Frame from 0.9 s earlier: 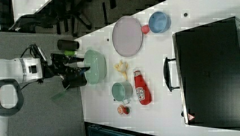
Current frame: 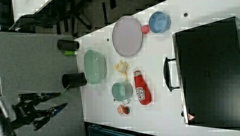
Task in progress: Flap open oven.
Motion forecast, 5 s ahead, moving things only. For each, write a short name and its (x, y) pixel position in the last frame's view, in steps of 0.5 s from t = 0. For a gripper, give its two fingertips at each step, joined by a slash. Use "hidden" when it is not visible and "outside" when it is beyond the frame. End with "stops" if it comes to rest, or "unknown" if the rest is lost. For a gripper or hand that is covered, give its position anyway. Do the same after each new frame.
blue oven door with black handle: (178, 74) (178, 74) (178, 74) (178, 74) (178, 74) (178, 74) (177, 74) (176, 74) (175, 74) (172, 74) (169, 73)
black robot gripper: (61, 94)/(68, 103) (83, 95)/(86, 100) (103, 93)/(106, 96) (125, 88)/(128, 90) (151, 80)/(154, 82) (164, 77)/(167, 79) (173, 76)/(177, 77) (173, 76)/(175, 77) (172, 76)/(174, 77) (167, 75)/(168, 76) (160, 75)/(161, 76)

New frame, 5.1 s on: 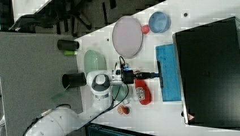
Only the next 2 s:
black robot gripper: (158, 75)/(160, 76) (159, 74)/(161, 75) (154, 73)/(156, 73) (129, 67)/(131, 69) (112, 63)/(113, 66)

